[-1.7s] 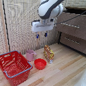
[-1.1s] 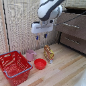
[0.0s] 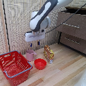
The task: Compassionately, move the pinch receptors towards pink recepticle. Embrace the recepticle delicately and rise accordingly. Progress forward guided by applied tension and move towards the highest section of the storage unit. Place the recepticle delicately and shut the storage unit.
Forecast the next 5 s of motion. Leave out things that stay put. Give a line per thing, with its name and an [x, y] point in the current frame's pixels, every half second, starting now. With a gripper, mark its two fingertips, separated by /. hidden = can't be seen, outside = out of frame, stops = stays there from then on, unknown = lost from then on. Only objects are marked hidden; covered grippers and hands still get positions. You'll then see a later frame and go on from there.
pink mug: [31, 55] [31, 55] [30, 55] [30, 55] [31, 51] [31, 48] [33, 41] [35, 31] [39, 18] [43, 6] [51, 1]
gripper: [39, 44]/[32, 46] [36, 49]/[30, 50] [36, 53]/[30, 55] [35, 54]/[30, 55] [32, 52]/[32, 53] [34, 47]/[33, 47] [36, 39]/[35, 40] [39, 29]/[39, 29] [42, 17]/[42, 17] [46, 3]/[46, 3] outside

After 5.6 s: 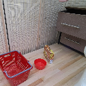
pink mug: [64, 0] [70, 1] [76, 1] hidden hidden hidden hidden hidden hidden hidden hidden
gripper: outside outside outside [83, 2]/[82, 3] [84, 2]/[76, 4] outside/[71, 2] outside/[70, 1] outside/[69, 2] outside/[64, 6] [65, 6]/[57, 12] [67, 4]/[59, 10]

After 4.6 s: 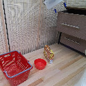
gripper: [65, 7]/[57, 12] [68, 3]/[59, 10] [69, 7]/[61, 14] [69, 12]/[62, 20] [69, 14]/[64, 22] [70, 16]/[66, 25] [70, 22]/[66, 30] [72, 22]/[67, 29] [75, 22]/[70, 29] [75, 25]/[73, 27] [75, 24]/[75, 26]

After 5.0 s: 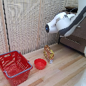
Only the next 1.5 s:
brown drawer with metal handle: [74, 23] [76, 21] [78, 20] [79, 20]
gripper: [75, 24]/[75, 26] [79, 22]/[79, 23] [82, 21]/[82, 22] [84, 21]/[83, 22]

